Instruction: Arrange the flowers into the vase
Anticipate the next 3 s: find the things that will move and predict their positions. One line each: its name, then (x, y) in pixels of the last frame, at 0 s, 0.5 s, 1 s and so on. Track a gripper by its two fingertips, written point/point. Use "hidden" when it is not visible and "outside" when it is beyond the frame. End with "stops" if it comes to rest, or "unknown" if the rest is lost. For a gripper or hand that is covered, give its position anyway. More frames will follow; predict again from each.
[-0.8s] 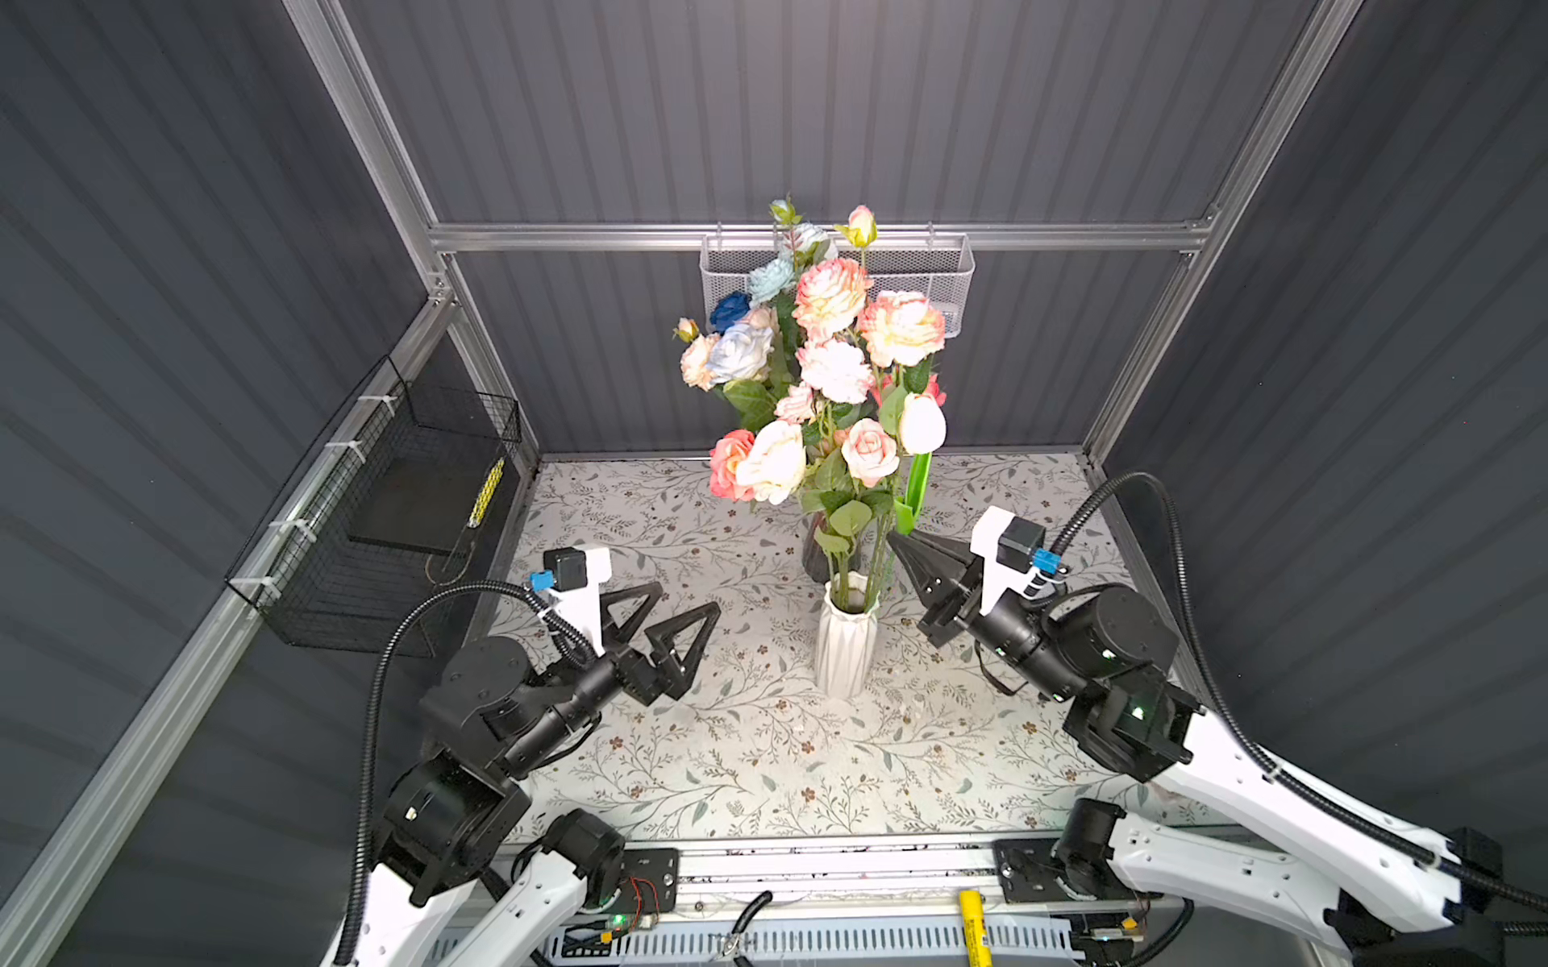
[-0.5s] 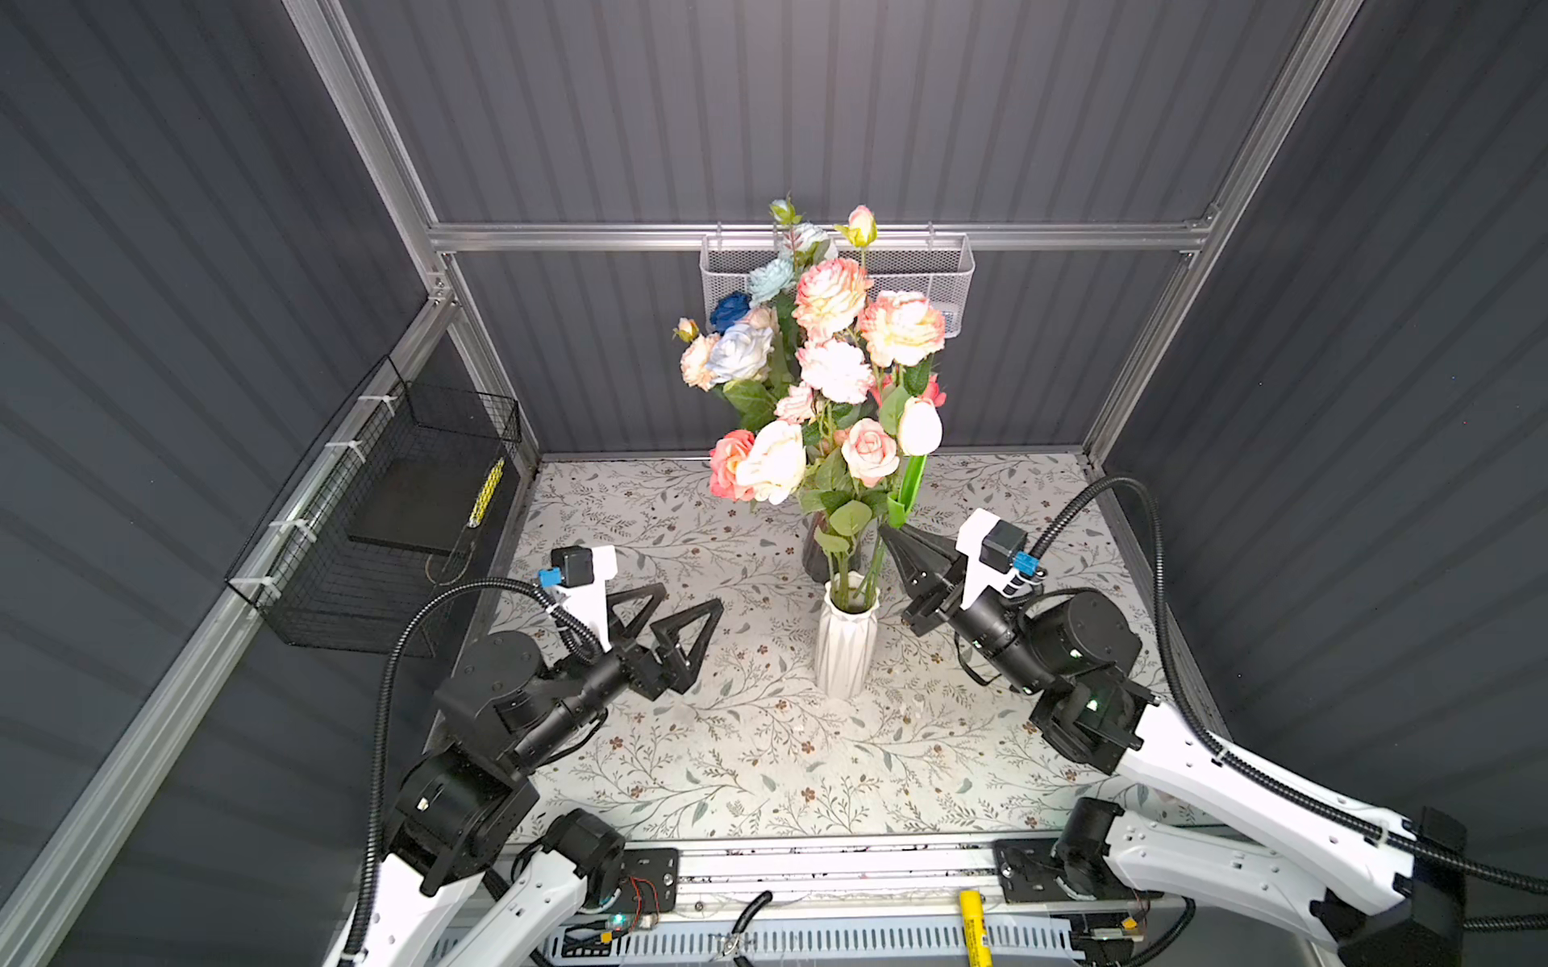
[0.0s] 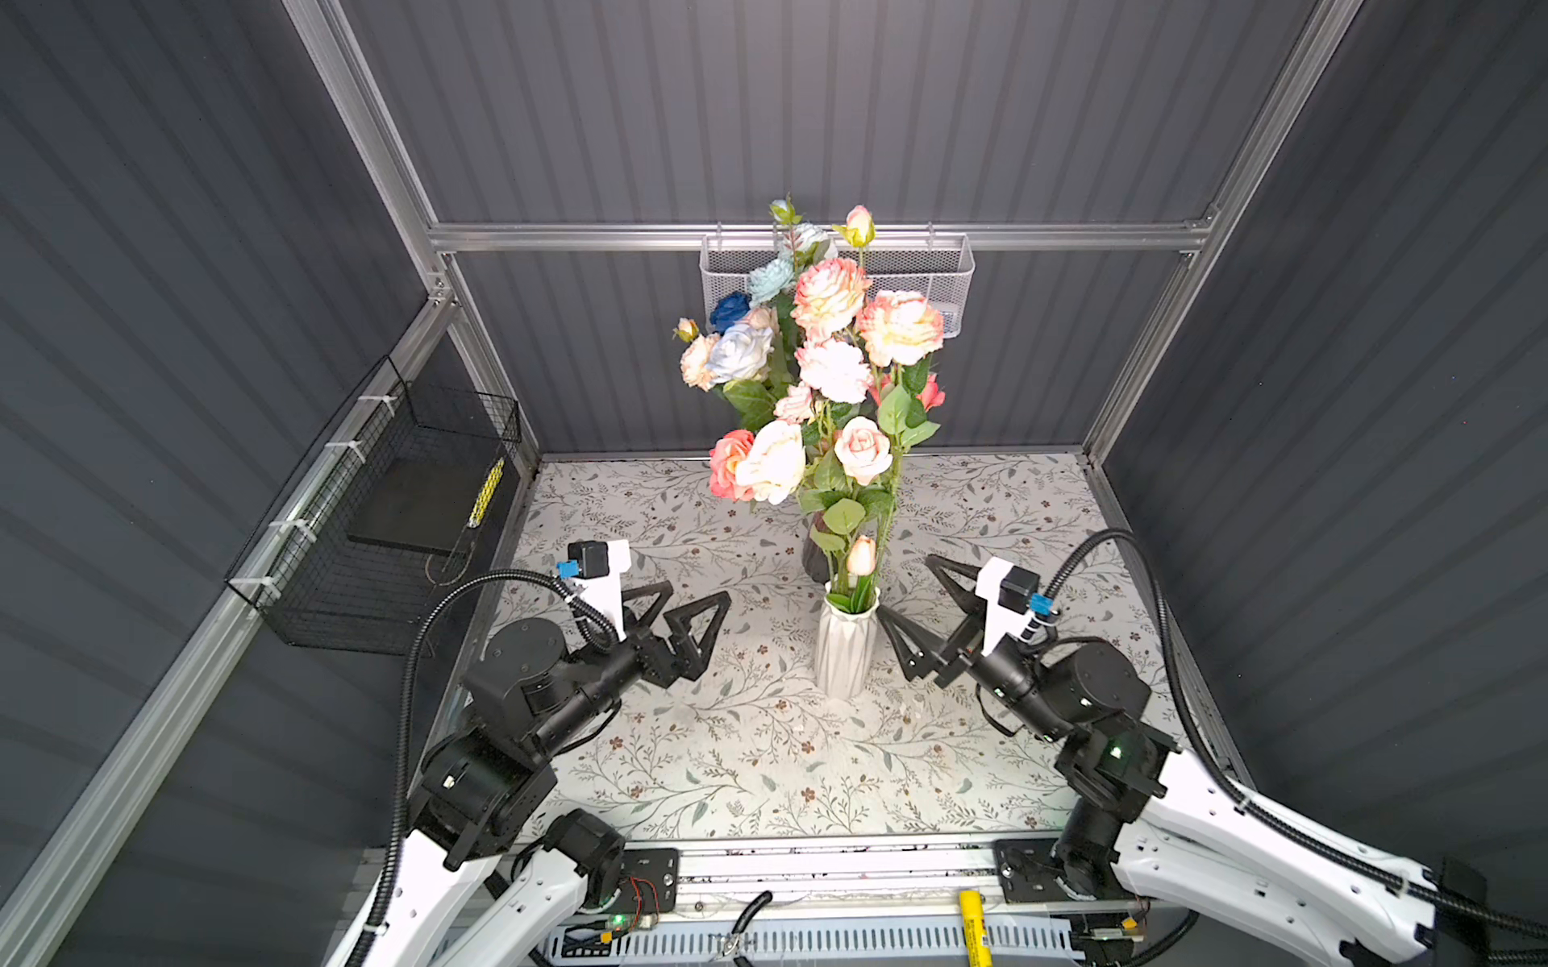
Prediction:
robot's left gripper: (675, 586)/(730, 597) (622, 563)/(690, 546) (574, 587)/(633, 569) (577, 599)/(634, 586) stops
robot's right gripper: (880, 604)/(925, 555) (938, 603)/(990, 575) (944, 592)/(1003, 572) (958, 571)/(1024, 561) (1036, 536)/(1104, 547) (1010, 583)/(1067, 589) (1008, 569)/(1064, 573)

